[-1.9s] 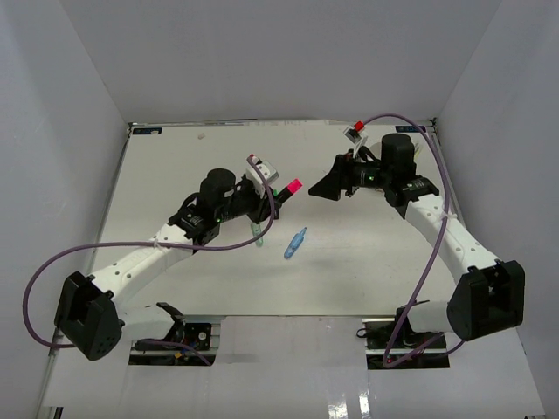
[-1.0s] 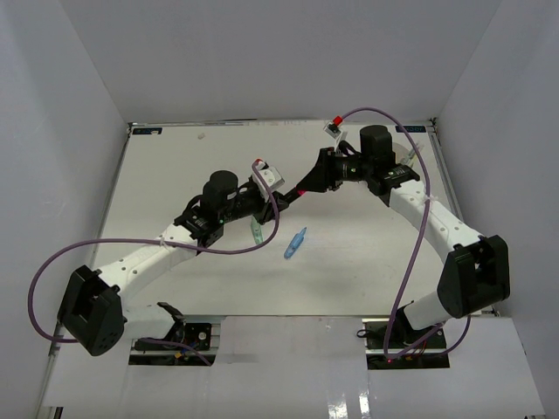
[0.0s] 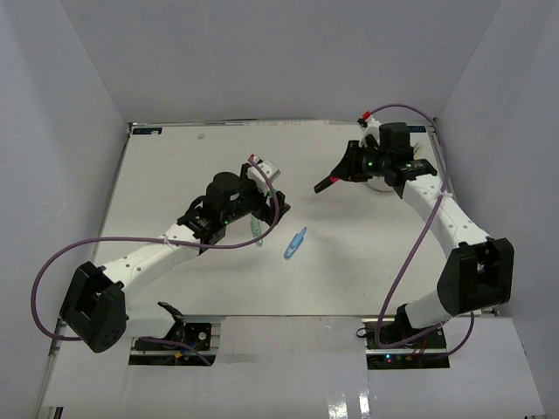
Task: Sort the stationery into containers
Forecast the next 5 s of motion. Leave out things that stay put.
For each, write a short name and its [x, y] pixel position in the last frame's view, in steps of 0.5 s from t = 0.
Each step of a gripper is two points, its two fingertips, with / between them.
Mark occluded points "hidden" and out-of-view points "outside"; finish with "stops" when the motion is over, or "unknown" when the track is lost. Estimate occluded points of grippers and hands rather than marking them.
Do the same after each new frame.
black highlighter with pink cap: [328, 182] [392, 139] [408, 137] [405, 147] [398, 149] [394, 147] stops
black highlighter with green cap: [274, 204] [274, 204] [274, 204] [274, 204] [274, 204] [274, 204] [274, 204] [274, 204] [280, 207] [305, 197] [308, 200]
robot's left gripper: [269, 186]/[289, 205] [251, 183]/[276, 196] [248, 183]/[274, 195] [248, 184]/[273, 197] [248, 185]/[274, 198] [251, 190]/[277, 200] [259, 200]/[284, 201] [263, 204]/[279, 205] [274, 204]/[281, 205] [302, 196]/[309, 201] [300, 205]/[306, 212]
robot's right gripper: [332, 173]/[335, 173] [407, 118]/[411, 119] [415, 130]/[419, 132] [407, 139]/[411, 141] [402, 138]/[416, 143] [401, 140]/[418, 146] [381, 184]/[399, 188] [376, 194]/[393, 197] [372, 195]/[389, 196] [344, 190]/[358, 187] [310, 196]/[321, 192]

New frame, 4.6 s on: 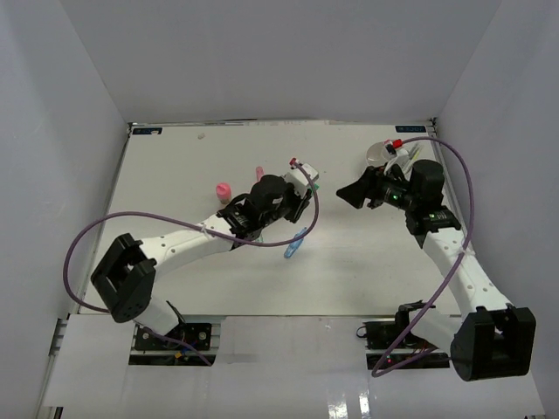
black highlighter with pink cap: [394, 147] [394, 147] [394, 147] [394, 147] [394, 147] [394, 147] [387, 147] stops
black highlighter with green cap: [308, 195] [308, 201] [310, 202] [326, 194] [388, 151] [402, 143] [401, 143] [400, 145] [396, 146] stops
robot's left gripper: [302, 196]/[309, 202] [300, 206]/[306, 213] [301, 204]/[307, 211] [292, 196]/[312, 217] [274, 197]/[298, 212] [264, 208]/[288, 222] [268, 209]/[292, 223] [269, 210]/[292, 223] [270, 210]/[293, 224] [261, 200]/[288, 210] [215, 209]/[244, 206]
robot's right gripper: [337, 191]/[350, 187] [307, 197]/[318, 193] [305, 199]/[311, 198] [311, 197]/[314, 196] [396, 140]/[400, 140] [410, 125]/[414, 126] [404, 133]/[408, 134] [402, 137]/[406, 138] [392, 138]/[409, 140] [379, 150]/[407, 150] [364, 199]/[388, 195]

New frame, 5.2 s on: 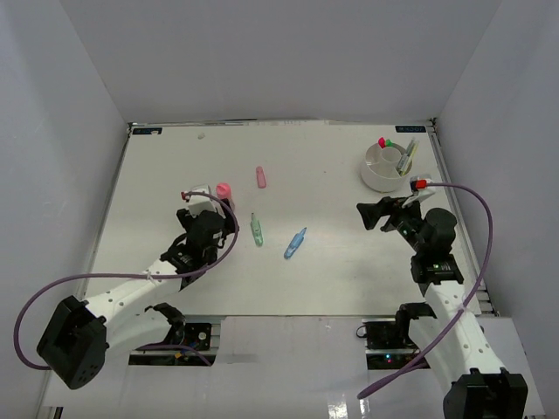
small jar with pink lid: [224, 196] [224, 196] [224, 196] hidden hidden [258, 190] [285, 202] [291, 213] [290, 212] [292, 210] [313, 189]
robot's left gripper: [203, 217]/[230, 211] [209, 210]/[232, 208] [214, 207]/[236, 206] [215, 203]/[234, 202] [219, 201]/[232, 200] [239, 194]/[251, 199] [281, 204]/[289, 215] [288, 214]/[294, 226] [288, 212]/[294, 224] [288, 212]/[295, 224] [279, 201]/[296, 219]
robot's right gripper: [359, 203]/[382, 198] [352, 208]/[374, 199] [350, 209]/[373, 200] [349, 210]/[372, 200] [348, 211]/[371, 201] [338, 215]/[357, 201] [307, 202]/[323, 179] [285, 210]/[298, 186] [283, 211]/[295, 191] [283, 210]/[289, 198] [305, 184]/[316, 175]

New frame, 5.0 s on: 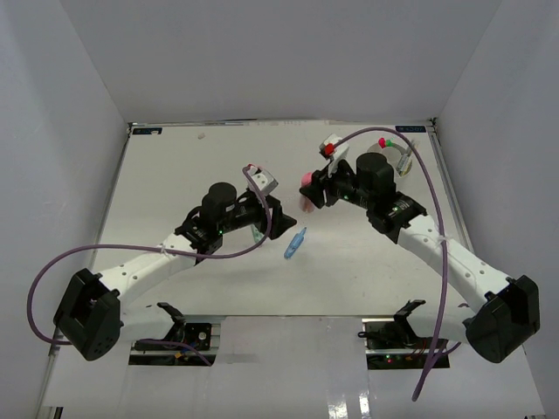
small jar with pink lid: [307, 192] [379, 153] [391, 140] [391, 145] [391, 149] hidden hidden hidden [392, 153] stops
robot's left gripper: [281, 202]/[296, 220] [239, 178]/[264, 184] [220, 188]/[247, 192] [221, 188]/[247, 192] [222, 189]/[248, 193] [222, 189]/[248, 193] [223, 192]/[249, 196] [226, 200]/[252, 201] [239, 182]/[263, 178] [251, 180]/[272, 178] [256, 180]/[263, 179]
robot's right gripper: [301, 188]/[311, 178] [375, 138]/[391, 137] [393, 119]/[408, 120] [392, 125]/[406, 127] [391, 131]/[405, 132] [386, 142]/[400, 143] [382, 143]/[404, 146] [386, 145]/[416, 147] [375, 189]/[401, 189] [365, 199]/[391, 196] [361, 203]/[386, 199]

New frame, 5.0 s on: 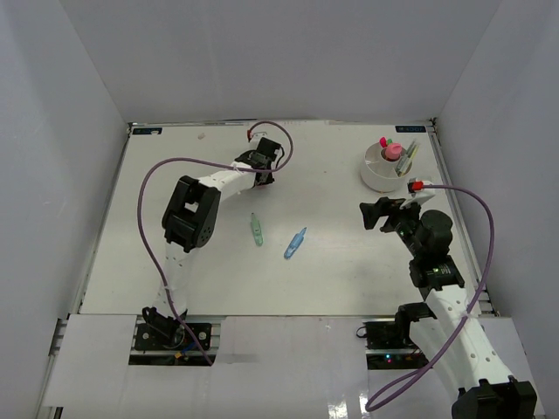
translucent pink correction tape pen: [261, 177] [279, 182] [280, 212] [229, 279] [214, 291] [212, 292] [212, 292] [219, 292] [229, 288] [242, 269] [263, 238]
robot's left gripper: [256, 180]/[263, 179] [265, 185]/[273, 186] [284, 191]/[291, 200] [281, 202]/[287, 209] [228, 236]/[254, 239] [204, 277]/[230, 272] [204, 289]/[229, 282] [213, 292]/[228, 288] [227, 286]/[236, 284] [236, 271]/[244, 271] [264, 230]/[270, 234]
robot's right gripper: [361, 203]/[386, 199] [348, 203]/[370, 193] [314, 198]/[330, 187] [302, 205]/[317, 196] [312, 234]/[328, 224] [313, 247]/[327, 235] [313, 253]/[326, 240] [314, 254]/[326, 241] [314, 254]/[326, 240] [313, 254]/[326, 241] [305, 229]/[317, 219]

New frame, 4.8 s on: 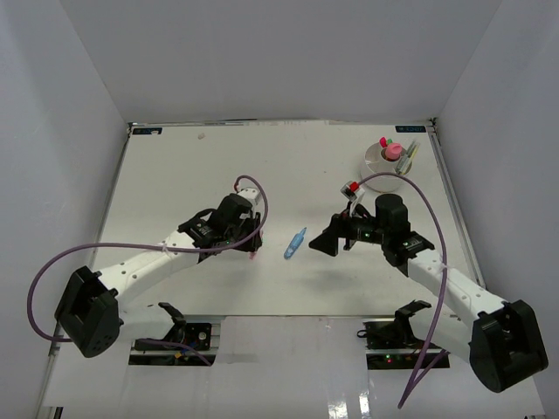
translucent pink correction tape pen: [256, 244] [277, 226] [284, 223] [291, 220] [304, 213] [342, 193] [387, 167] [391, 168] [386, 171] [383, 170] [382, 169]
robot's left gripper: [253, 241]/[261, 243] [275, 225]/[281, 230] [284, 222]/[289, 228] [285, 224]/[290, 230] [280, 218]/[294, 234] [257, 208]/[280, 221] [230, 205]/[256, 211] [228, 205]/[255, 211] [228, 206]/[254, 212] [232, 219]/[259, 221] [241, 240]/[267, 237]
robot's right gripper: [309, 243]/[321, 232] [298, 214]/[311, 206] [286, 217]/[301, 211] [285, 218]/[293, 215] [288, 215]/[290, 215] [346, 182]/[349, 183] [395, 158]/[399, 160] [393, 160]/[396, 162] [386, 159]/[402, 166] [387, 175]/[409, 180] [371, 210]/[392, 213]

